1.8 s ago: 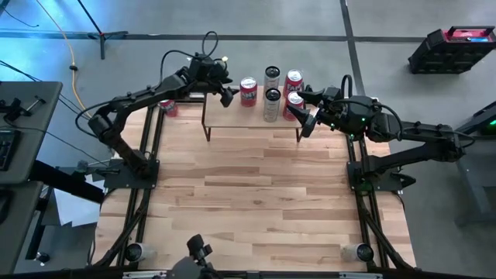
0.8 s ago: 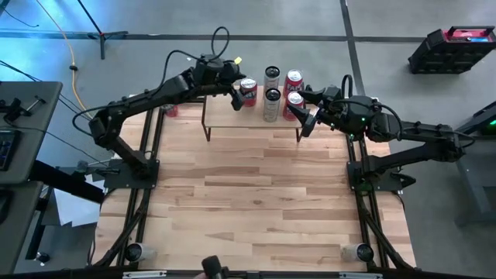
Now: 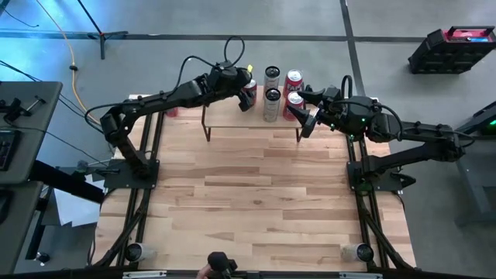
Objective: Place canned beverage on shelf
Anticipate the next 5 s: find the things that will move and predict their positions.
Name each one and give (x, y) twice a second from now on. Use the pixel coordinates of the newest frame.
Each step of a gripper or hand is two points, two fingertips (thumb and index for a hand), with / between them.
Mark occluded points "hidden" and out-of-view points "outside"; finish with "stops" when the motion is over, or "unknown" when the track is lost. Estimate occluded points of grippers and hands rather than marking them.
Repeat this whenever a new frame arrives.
human hand: (211, 275)/(208, 266) (209, 275)/(208, 264) (197, 277)/(194, 272) (196, 276)/(194, 267) (193, 274)/(192, 263) (191, 272)/(190, 260) (189, 270)/(189, 256) (190, 270)/(191, 256) (179, 273)/(179, 260) outside outside
robot's left gripper: (248, 76)/(254, 88) (246, 73)/(253, 85) (238, 73)/(246, 85) (233, 83)/(240, 93) (234, 80)/(241, 90) (232, 81)/(239, 91) (229, 74)/(236, 83) (230, 72)/(238, 82) (229, 72)/(236, 82) (201, 66)/(210, 76) (166, 86)/(177, 92)

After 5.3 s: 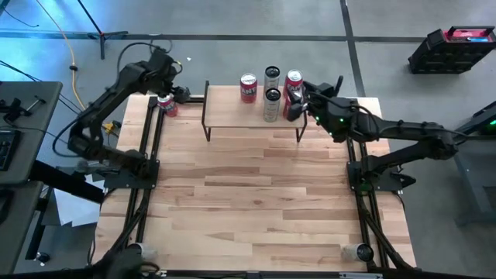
human hand: outside outside (154, 272)/(138, 265) (158, 262)/(142, 254) (157, 263)/(140, 255) outside outside outside outside outside outside
robot's left gripper: (167, 92)/(180, 97) (164, 89)/(179, 96) (162, 86)/(177, 93) (160, 85)/(175, 91) (159, 83)/(175, 88) (167, 88)/(185, 90) (163, 107)/(179, 100) (157, 106)/(172, 97) stops
robot's right gripper: (288, 89)/(302, 82) (295, 84)/(309, 76) (316, 77)/(331, 67) (320, 87)/(335, 76) (319, 88)/(334, 76) (318, 91)/(333, 78) (317, 94)/(331, 79) (318, 91)/(332, 77) stops

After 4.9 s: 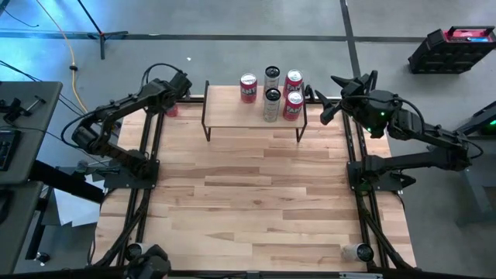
red soda can: (168, 105) (170, 104) (169, 103) (169, 103) (170, 102) (170, 101) (169, 101) (173, 98) (189, 98) (206, 99) (225, 98)
robot's left gripper: (156, 103)/(170, 94) (162, 103)/(175, 93) (159, 105)/(171, 95) (161, 107)/(172, 96) (163, 105)/(172, 96) (164, 103)/(175, 95) (163, 102)/(176, 96) (163, 96)/(177, 94) (175, 89)/(186, 92) (198, 92)/(208, 96) (217, 93)/(228, 100)
robot's right gripper: (315, 90)/(330, 77) (315, 93)/(329, 80) (315, 95)/(329, 82) (315, 95)/(329, 82) (315, 95)/(329, 82) (315, 95)/(329, 82) (315, 95)/(329, 82) (315, 95)/(329, 82) (324, 87)/(338, 73) (335, 77)/(351, 61) (333, 79)/(349, 64)

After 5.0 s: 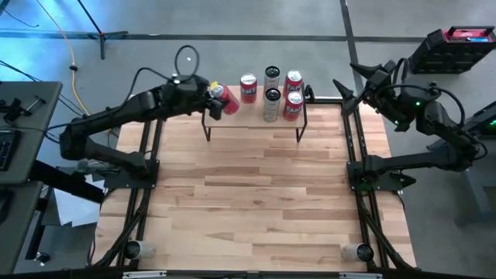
red soda can: (225, 98) (235, 106) (243, 109) (245, 105) (249, 108) stops
robot's left gripper: (217, 93)/(228, 100) (226, 99)/(239, 105) (234, 104)/(248, 108) (236, 99)/(250, 103) (239, 102)/(254, 107) stops

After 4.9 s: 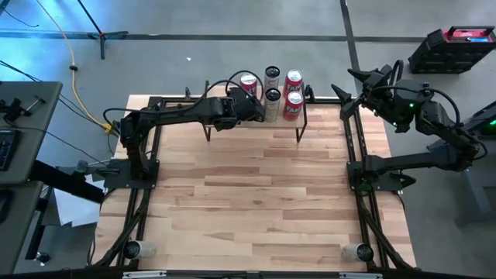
robot's left gripper: (238, 103)/(253, 105) (237, 102)/(254, 104) (240, 102)/(258, 104) (240, 102)/(258, 104) (239, 101)/(256, 103) (239, 102)/(256, 104) (239, 101)/(256, 104) (238, 101)/(256, 104) (238, 102)/(257, 104) (237, 100)/(257, 103) (229, 89)/(249, 94)

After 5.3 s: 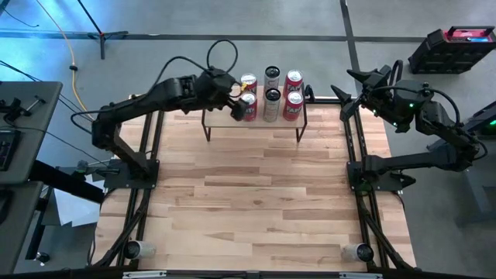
robot's left gripper: (231, 89)/(247, 102) (218, 83)/(231, 100) (218, 84)/(232, 99) (229, 82)/(242, 96) (235, 87)/(248, 102) (228, 84)/(243, 101) (223, 79)/(237, 93) (225, 84)/(239, 97) (227, 90)/(240, 103) (232, 97)/(245, 111) (236, 93)/(251, 107)
robot's right gripper: (331, 85)/(346, 71) (331, 81)/(344, 71) (323, 82)/(337, 72) (318, 94)/(329, 83) (318, 100)/(328, 90) (317, 106)/(326, 96) (316, 111)/(325, 101) (316, 109)/(326, 99) stops

